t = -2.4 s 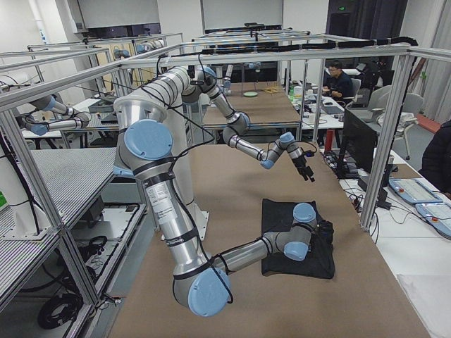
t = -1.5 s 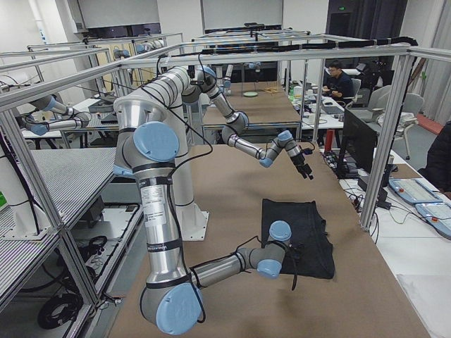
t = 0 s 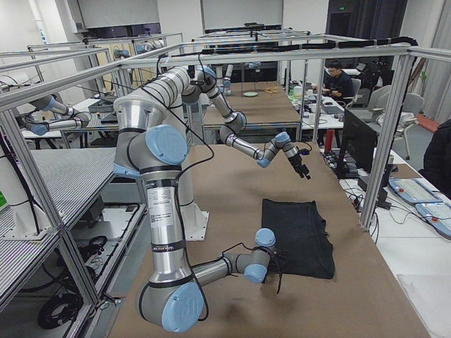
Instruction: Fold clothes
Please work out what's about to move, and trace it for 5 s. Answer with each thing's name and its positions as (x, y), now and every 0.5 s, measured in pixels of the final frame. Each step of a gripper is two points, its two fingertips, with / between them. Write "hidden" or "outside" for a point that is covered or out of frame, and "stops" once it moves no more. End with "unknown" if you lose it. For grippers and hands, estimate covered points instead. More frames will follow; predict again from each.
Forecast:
black garment: (295, 239) (295, 239) (295, 237) (282, 235) (270, 233) (264, 234) stops
left gripper: (266, 283)/(265, 276) (266, 277)/(266, 274) (264, 263)/(264, 260) (246, 252)/(246, 249) (228, 243)/(229, 240) (226, 242)/(227, 237) (240, 241)/(241, 237) (247, 240)/(248, 237) stops
right gripper: (302, 177)/(309, 179) (303, 177)/(310, 179) (303, 176)/(310, 177) (303, 175)/(310, 176) (302, 174)/(309, 176) (299, 177)/(306, 178) (282, 184)/(286, 185) (270, 189)/(274, 190) (267, 193)/(270, 194) (268, 195)/(271, 196) (270, 198)/(272, 199)

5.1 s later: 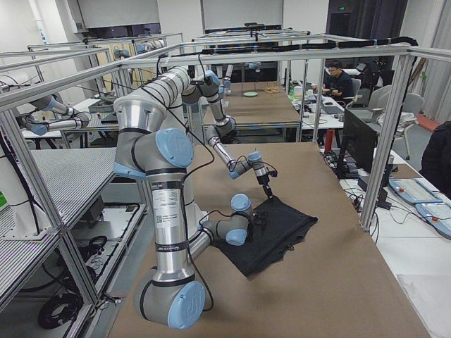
black garment: (264, 234) (273, 231) (282, 228) (292, 225) stops
left gripper: (248, 242)/(249, 239) (249, 242)/(250, 239) (250, 242)/(251, 239) (251, 242)/(252, 239) (264, 237)/(265, 234) (277, 230)/(279, 229) (291, 227)/(294, 226) (310, 230)/(312, 229) (328, 234)/(330, 232) stops
right gripper: (270, 199)/(272, 199) (285, 197)/(287, 198) (300, 196)/(303, 196) (316, 195)/(318, 194) (319, 194)/(321, 193) (321, 192)/(323, 192) (322, 191)/(324, 190) (319, 188)/(321, 187) stops

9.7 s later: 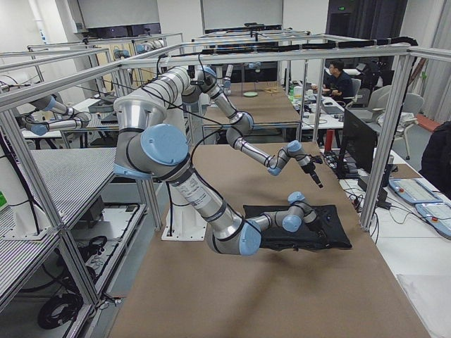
left gripper: (327, 247)/(329, 246) (324, 247)/(327, 246) (322, 247)/(324, 246) (319, 247)/(322, 246) (319, 244)/(321, 243) (317, 247)/(320, 246) (316, 250)/(319, 249) (314, 252)/(317, 250) (309, 251)/(312, 250) (304, 250)/(307, 249) (300, 251)/(303, 249)

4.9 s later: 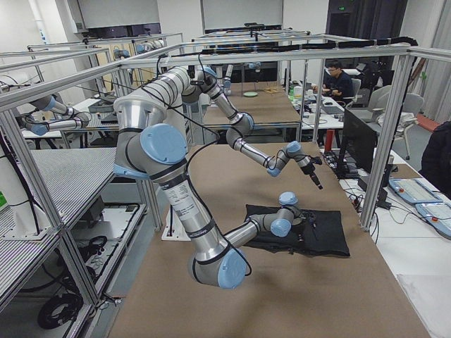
left gripper: (301, 250)/(304, 249) (296, 252)/(299, 251) (291, 255)/(295, 254) (289, 260)/(293, 259) (285, 249)/(288, 248) (278, 237)/(281, 236) (272, 242)/(275, 241) (267, 245)/(270, 244) (264, 250)/(267, 248) (259, 246)/(261, 244) (252, 239)/(254, 235)

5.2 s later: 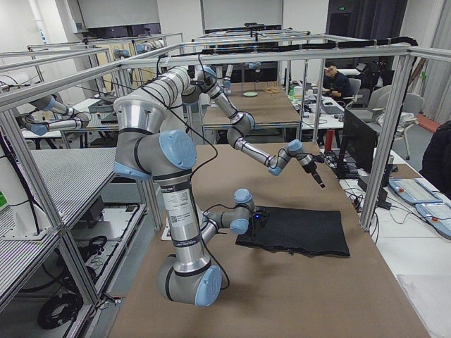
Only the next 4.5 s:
left gripper: (249, 235)/(251, 231) (243, 242)/(244, 237) (239, 245)/(240, 240) (243, 240)/(244, 235) (246, 234)/(248, 231) (245, 228)/(247, 225) (243, 224)/(244, 222) stops
right gripper: (323, 188)/(325, 187) (323, 188)/(325, 187) (323, 188)/(325, 187) (323, 188)/(325, 187) (323, 188)/(325, 187) (318, 187)/(322, 187) (305, 186)/(311, 187) (276, 188)/(281, 188) (257, 191)/(263, 191) (241, 195)/(246, 195)

